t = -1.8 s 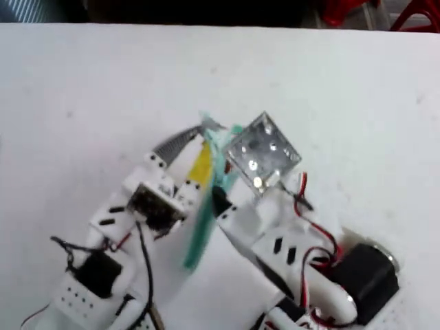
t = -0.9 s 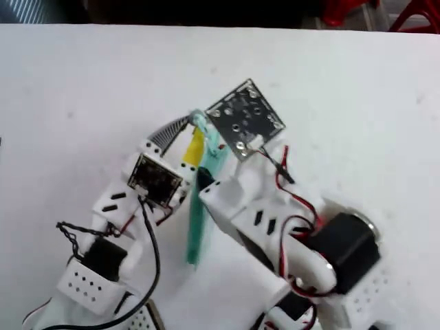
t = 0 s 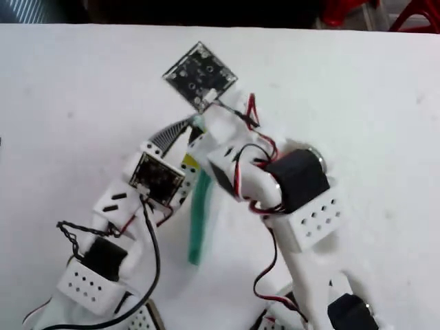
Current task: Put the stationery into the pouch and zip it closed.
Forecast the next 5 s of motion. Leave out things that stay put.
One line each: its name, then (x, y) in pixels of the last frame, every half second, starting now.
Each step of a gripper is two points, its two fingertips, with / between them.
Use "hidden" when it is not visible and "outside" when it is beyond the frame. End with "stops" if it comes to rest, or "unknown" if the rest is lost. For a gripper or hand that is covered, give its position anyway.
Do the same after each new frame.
clear zip pouch with teal trim: (205, 194) (216, 192) (228, 190) (213, 189) (199, 188) (188, 186) (189, 179) (191, 173) stops
left gripper: (195, 117)/(200, 126) (167, 136)/(190, 150) (140, 156)/(180, 173) (148, 156)/(189, 172) (156, 156)/(198, 171) (163, 156)/(203, 170) (166, 159)/(189, 165) (168, 161)/(180, 163) stops
right gripper: (193, 126)/(206, 117) (206, 110)/(216, 104) (219, 95)/(226, 91) (209, 96)/(216, 93) (199, 98)/(207, 96) (193, 99)/(200, 97) (198, 98)/(206, 96) (225, 89)/(233, 87) (244, 82)/(254, 81) (205, 98)/(223, 93) (199, 99)/(216, 96)

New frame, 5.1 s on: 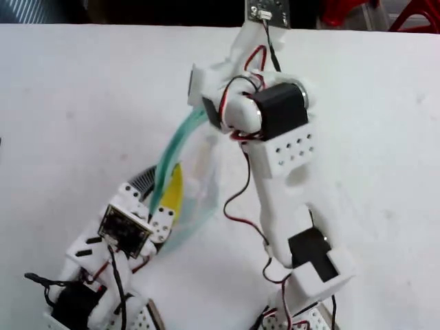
clear zip pouch with teal trim: (190, 171) (188, 171) (188, 172) (188, 172) (190, 170) (192, 168) (193, 167) (194, 166) (194, 164) (186, 154) (148, 122)
left gripper: (167, 162)/(179, 163) (166, 162)/(178, 163) (167, 162)/(179, 163) (166, 162)/(178, 163) (168, 162)/(180, 163) (169, 162)/(182, 163) (171, 161)/(182, 163) (172, 160)/(183, 162) (173, 159)/(184, 162) (158, 148)/(169, 148) (135, 120)/(145, 126)
right gripper: (197, 100)/(214, 96) (195, 108)/(208, 105) (183, 104)/(192, 100) (179, 87)/(187, 82) (204, 79)/(211, 75) (226, 71)/(232, 67) (231, 64)/(236, 60) (235, 56)/(241, 53) (239, 53)/(245, 49) (261, 82)/(292, 74) (280, 143)/(303, 140)

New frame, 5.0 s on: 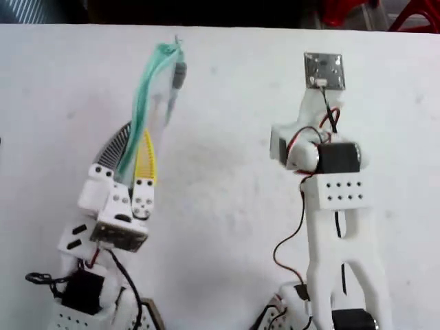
clear zip pouch with teal trim: (148, 122) (155, 125) (175, 133) (197, 143) (220, 153) (220, 156) (220, 160) (219, 163) stops
left gripper: (135, 120)/(145, 126) (162, 89)/(169, 97) (190, 106)/(198, 114) (220, 135)/(228, 143) (249, 164)/(258, 172) (207, 155)/(216, 161) (165, 146)/(173, 151) (124, 138)/(131, 140) (130, 144)/(137, 146) (136, 149)/(143, 152) (145, 151)/(152, 153)
right gripper: (280, 143)/(303, 140) (280, 153)/(296, 152) (290, 153)/(302, 152) (301, 149)/(311, 149) (312, 146)/(321, 146) (308, 146)/(317, 146) (305, 146)/(314, 146) (301, 146)/(310, 146) (295, 145)/(303, 145) (290, 146)/(298, 146) (292, 156)/(300, 156)

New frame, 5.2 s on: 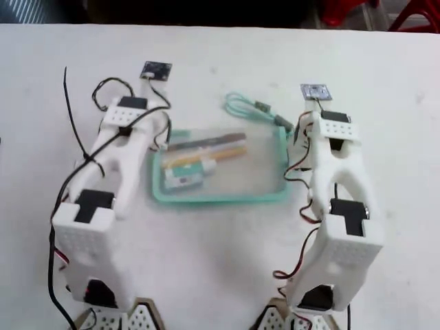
clear zip pouch with teal trim: (220, 165) (221, 165) (227, 168) (233, 171) stops
left gripper: (148, 151)/(155, 154) (146, 151)/(153, 153) (153, 152)/(160, 154) (159, 153)/(166, 155) (126, 131)/(133, 133) (69, 87)/(84, 88) (39, 82)/(76, 80) (0, 165)/(27, 157) (24, 155)/(56, 149) (47, 146)/(85, 140) (101, 159)/(125, 161)
right gripper: (292, 159)/(300, 159) (308, 155)/(316, 155) (308, 155)/(316, 155) (308, 155)/(316, 155) (307, 156)/(316, 156) (308, 140)/(316, 140) (276, 118)/(287, 120) (345, 205)/(408, 184) (319, 190)/(373, 172) (292, 176)/(338, 161) (283, 164)/(291, 162)

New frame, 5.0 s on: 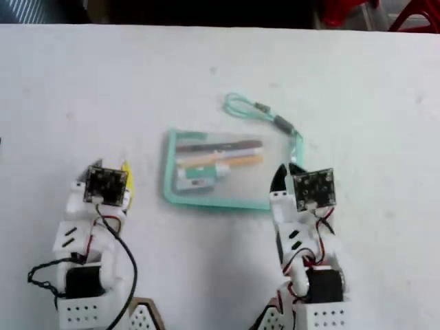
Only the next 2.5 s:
left gripper: (101, 159)/(125, 161) (121, 187)/(133, 191) (124, 218)/(133, 221) stops
right gripper: (283, 164)/(291, 162) (273, 198)/(280, 195) (272, 232)/(279, 230) (274, 232)/(281, 230) stops

